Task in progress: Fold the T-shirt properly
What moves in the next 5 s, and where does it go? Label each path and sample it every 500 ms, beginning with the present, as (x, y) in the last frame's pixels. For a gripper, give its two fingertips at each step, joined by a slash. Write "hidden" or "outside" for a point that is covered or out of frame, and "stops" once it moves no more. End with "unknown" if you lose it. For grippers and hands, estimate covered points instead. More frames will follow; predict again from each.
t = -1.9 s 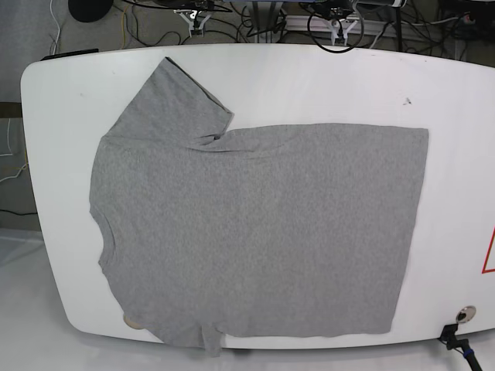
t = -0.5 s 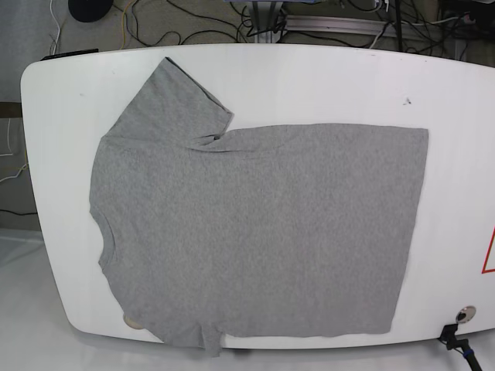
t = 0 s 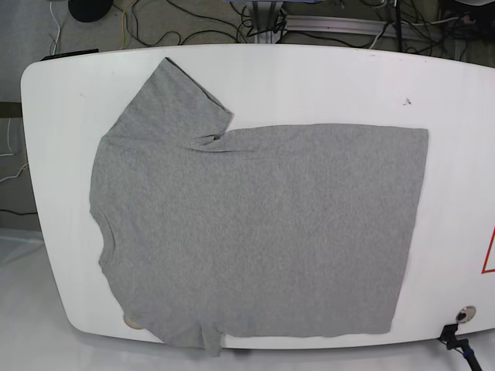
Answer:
robot's left gripper: outside outside (396, 48)/(395, 47) (409, 70)/(408, 70) (406, 89)/(406, 89) (411, 112)/(406, 111) (421, 135)/(408, 132) stops
robot's right gripper: outside outside (148, 0)/(147, 0) (131, 33)/(130, 33) (143, 61)/(141, 62) (154, 91)/(149, 93) (162, 110)/(156, 111) (152, 98)/(133, 102) (129, 105)/(111, 106) (152, 101)/(136, 100) (159, 103)/(144, 102)

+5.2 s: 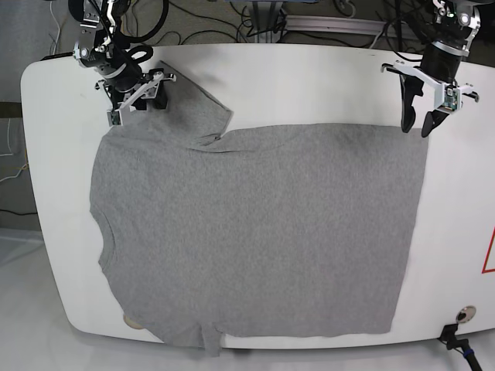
robot's left gripper: (422, 135)/(406, 132) (426, 137)/(409, 134) (440, 156)/(423, 154) (439, 163)/(423, 164) (444, 151)/(429, 155) (436, 140)/(422, 145) (438, 144)/(423, 149) (427, 152)/(412, 157) (422, 151)/(411, 155) (414, 150)/(414, 150) (413, 138)/(413, 138)
robot's right gripper: (159, 107)/(144, 107) (162, 113)/(157, 112) (163, 112)/(162, 112) (162, 111)/(161, 111) (162, 110)/(161, 110) (161, 111)/(160, 111) (162, 113)/(158, 113) (161, 109)/(159, 109) (160, 109)/(159, 109) (158, 109)/(157, 109) (150, 106)/(149, 106)

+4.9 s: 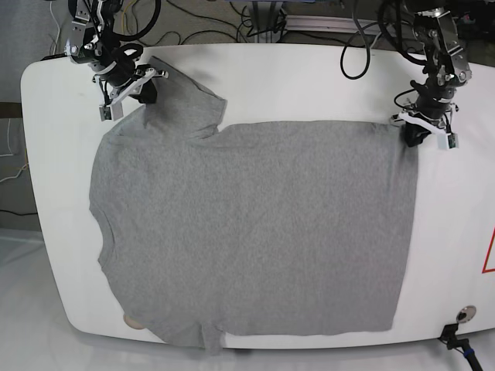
grey T-shirt: (246, 220) (247, 216) (249, 215) (249, 215) (249, 215) (249, 215) (248, 215) (247, 216) (247, 216) (248, 214) (249, 202)
robot's left gripper: (412, 144)/(411, 144) (413, 135)/(413, 135) (421, 133)/(411, 135) (450, 127)/(439, 128) (429, 119)/(419, 120) (426, 127)/(416, 128) (407, 132)/(397, 134) (398, 136)/(397, 136) (399, 135)/(399, 135) (403, 133)/(402, 133) (412, 127)/(411, 127)

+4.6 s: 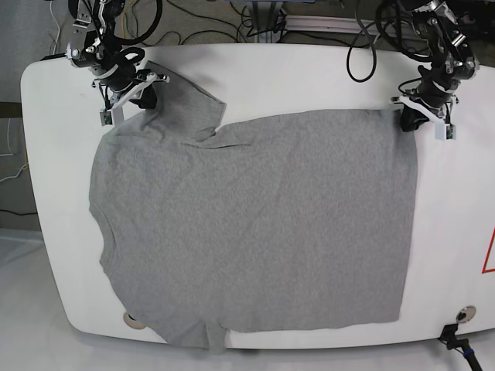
grey T-shirt: (248, 214) (249, 199) (250, 187) (252, 194) (252, 213) (252, 220) (252, 228) stops
robot's left gripper: (405, 133)/(405, 133) (413, 122)/(412, 122) (414, 93)/(414, 93) (419, 134)/(419, 134) (420, 170)/(420, 170) (403, 186)/(403, 186) (404, 208)/(403, 208) (415, 222)/(415, 222) (424, 216)/(413, 219) (408, 228)/(394, 226) (411, 193)/(396, 189)
robot's right gripper: (149, 108)/(149, 108) (136, 97)/(135, 97) (140, 65)/(139, 65) (121, 109)/(120, 109) (116, 157)/(116, 157) (120, 186)/(119, 186) (131, 212)/(130, 212) (129, 214)/(129, 214) (133, 214)/(115, 213) (125, 198)/(95, 201) (99, 168)/(70, 169)

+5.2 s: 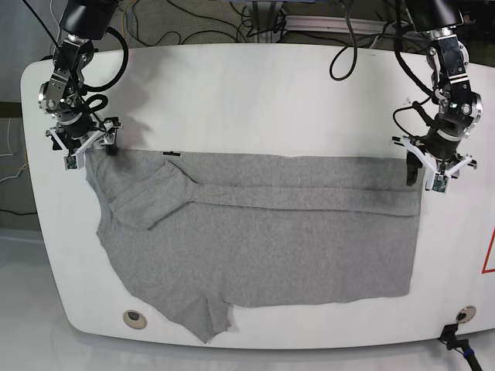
grey T-shirt: (252, 232) (251, 232) (250, 231) (248, 231) (248, 231) (247, 227) (250, 204) (254, 176) (255, 160) (255, 155) (257, 152)
robot's left gripper: (423, 191)/(407, 187) (423, 180)/(409, 177) (418, 171)/(404, 168) (425, 172)/(408, 170) (408, 173)/(404, 172) (406, 166)/(405, 166) (410, 129)/(409, 128) (422, 102)/(420, 102) (429, 80)/(428, 80) (429, 80)/(427, 80) (434, 91)/(426, 88)
robot's right gripper: (104, 162)/(76, 163) (101, 165)/(87, 165) (96, 165)/(94, 165) (96, 165)/(94, 165) (97, 165)/(95, 164) (99, 157)/(97, 157) (104, 121)/(102, 121) (106, 88)/(104, 88) (107, 61)/(105, 61) (107, 61)/(105, 62) (113, 68)/(98, 70)

